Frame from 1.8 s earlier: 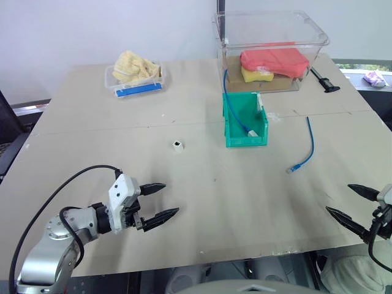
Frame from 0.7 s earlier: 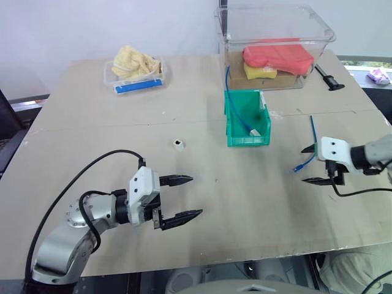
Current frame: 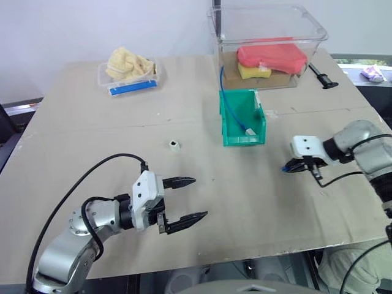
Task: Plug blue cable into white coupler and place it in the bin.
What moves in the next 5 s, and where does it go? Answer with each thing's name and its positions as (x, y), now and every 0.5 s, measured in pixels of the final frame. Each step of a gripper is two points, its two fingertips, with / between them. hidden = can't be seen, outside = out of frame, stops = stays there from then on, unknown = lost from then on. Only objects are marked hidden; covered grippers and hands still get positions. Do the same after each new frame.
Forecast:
blue network cable: (307, 151) (278, 162) (261, 168) (261, 168) (265, 164) (280, 149) (295, 134) (305, 126) (309, 130) (312, 132) (315, 137)
left gripper: (197, 180)/(208, 213) (200, 175)/(210, 205) (208, 170)/(217, 197) (221, 168)/(226, 186) (229, 171)/(231, 175) (236, 160)/(238, 165) (243, 149)/(245, 155) (237, 141)/(241, 149) (186, 134)/(195, 145) (165, 133)/(173, 147) (175, 140)/(178, 155)
right gripper: (285, 166)/(285, 171) (253, 161)/(253, 181) (255, 168)/(251, 197) (290, 182)/(275, 211) (288, 178)/(271, 204) (276, 164)/(264, 181) (263, 150)/(257, 158) (257, 143)/(254, 144) (265, 145)/(262, 147) (269, 147)/(266, 149) (271, 151)/(269, 154)

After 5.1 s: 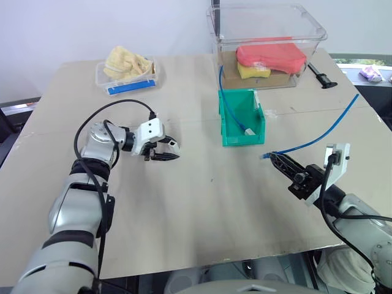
blue network cable: (316, 138) (285, 117) (255, 97) (238, 108) (230, 112) (230, 113) (211, 121) (209, 123) (204, 89) (204, 58) (219, 97)
small white coupler: (175, 146) (201, 153) (227, 160) (228, 164) (228, 165) (228, 165) (228, 166) (227, 167) (235, 132) (244, 99) (246, 121)
left gripper: (177, 142)/(180, 157) (203, 150)/(206, 161) (230, 157)/(232, 165) (232, 162)/(234, 170) (232, 164)/(234, 171) (232, 164)/(234, 171) (232, 164)/(234, 171) (230, 165)/(232, 172) (239, 133)/(242, 138) (251, 100)/(254, 104) (249, 99)/(252, 103)
right gripper: (272, 153)/(269, 155) (255, 151)/(253, 154) (238, 149)/(236, 153) (235, 155)/(234, 159) (232, 156)/(231, 160) (232, 155)/(232, 160) (230, 156)/(230, 161) (227, 158)/(227, 163) (264, 147)/(250, 159) (301, 139)/(273, 154) (303, 144)/(274, 159)

